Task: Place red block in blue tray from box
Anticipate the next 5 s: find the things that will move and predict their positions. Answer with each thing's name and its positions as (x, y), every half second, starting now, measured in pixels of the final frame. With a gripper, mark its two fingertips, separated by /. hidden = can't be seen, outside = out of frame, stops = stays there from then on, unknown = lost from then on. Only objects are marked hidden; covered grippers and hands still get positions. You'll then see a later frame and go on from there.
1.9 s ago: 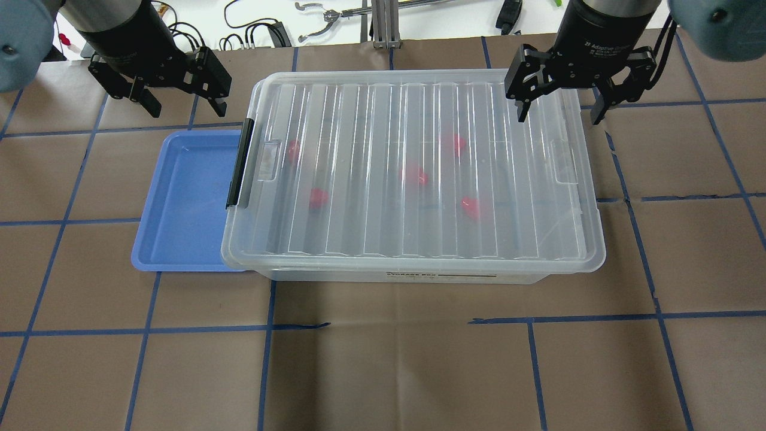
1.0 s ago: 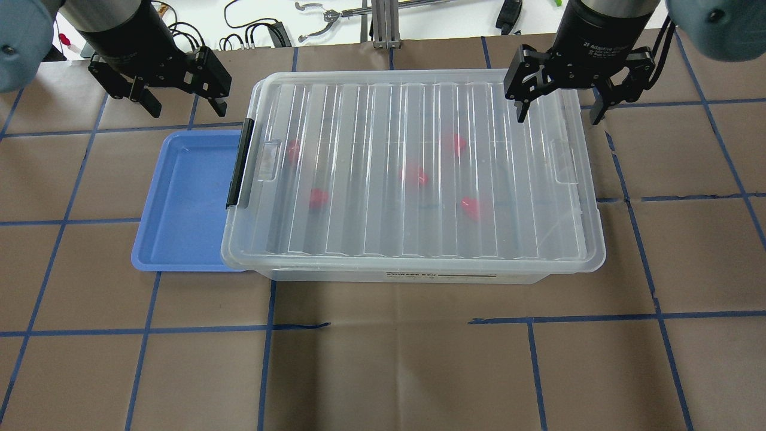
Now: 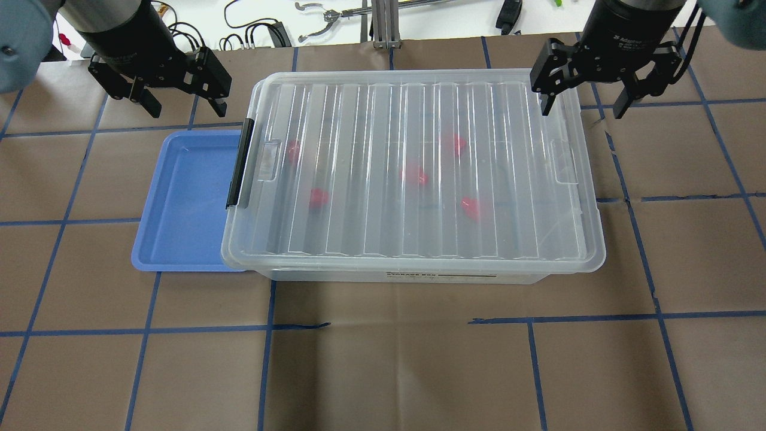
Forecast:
clear ribbed plastic lid: (413, 170) (413, 170) (416, 170) (424, 170) (441, 170) (477, 169) (514, 169) (549, 170) (555, 170) stops
robot's left gripper: (162, 113)/(222, 112) (163, 114)/(223, 112) (164, 114)/(223, 113) (164, 114)/(223, 113) (163, 114)/(223, 113) (162, 114)/(222, 112) (162, 114)/(222, 112) (166, 113)/(223, 119) (175, 107)/(216, 134) (193, 109)/(209, 149) (240, 109)/(246, 149)
robot's right gripper: (546, 112)/(612, 115) (582, 135)/(643, 141) (574, 169)/(628, 173) (580, 177)/(634, 177) (601, 177)/(656, 174) (635, 173)/(691, 168) (679, 175)/(736, 170) (719, 178)/outside (742, 177)/outside (752, 160)/outside (709, 115)/outside

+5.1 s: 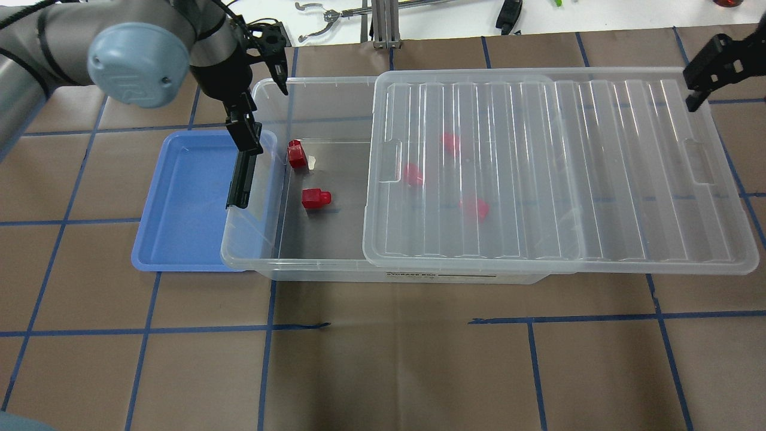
red block: (316, 198) (316, 198) (316, 198) (316, 198) (315, 193) (309, 174) (297, 149) (276, 134) (217, 136) (186, 167) (199, 192)
robot's left gripper: (251, 113)/(257, 152) (295, 137)/(299, 175) (309, 170)/(311, 207) (313, 187)/(315, 223) (315, 195)/(316, 209) (307, 176)/(308, 191) (294, 142)/(296, 157) (278, 130)/(279, 146) (217, 131)/(217, 148) (180, 168)/(178, 184) (201, 189)/(198, 204)
robot's right gripper: (691, 107)/(765, 106) (572, 96)/(646, 95) (524, 109)/(593, 109) (524, 112)/(593, 112) (523, 114)/(591, 113) (523, 114)/(591, 114) (524, 114)/(591, 114) (531, 106)/(599, 107) (587, 95)/(655, 96) (705, 101)/outside outside

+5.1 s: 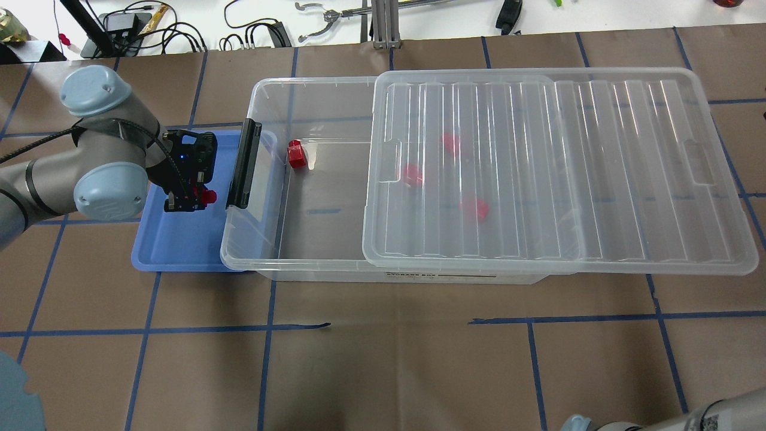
clear ribbed plastic lid: (555, 170) (555, 170) (555, 170) (553, 170) (543, 169) (522, 167) (498, 167) (477, 168) (457, 169) (441, 169) (428, 169)
robot's left gripper: (203, 192)/(200, 207) (209, 193)/(207, 209) (206, 175)/(201, 213) (192, 151)/(188, 191) (168, 113)/(176, 154) (151, 110)/(188, 139) (161, 122)/(214, 137) (182, 132)/(240, 140) (188, 135)/(247, 139) stops
robot's right gripper: outside (764, 139)/outside (748, 160)/outside (735, 170)/outside (720, 169)/outside (697, 168)/(752, 169) (671, 165)/(725, 166) (652, 171)/(705, 173) (633, 171)/(685, 172) (615, 173)/(665, 174) (600, 175)/(649, 176)

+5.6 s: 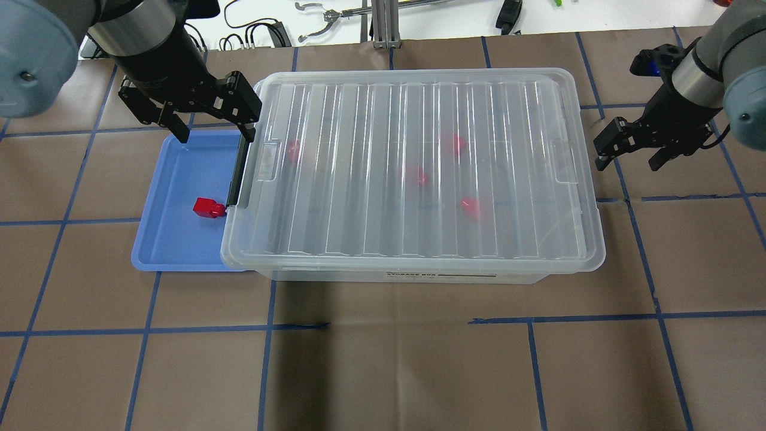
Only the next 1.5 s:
robot's right gripper: (600, 165)/(650, 166) (615, 129)/(673, 128) (571, 108)/(638, 107) (525, 115)/(594, 115)

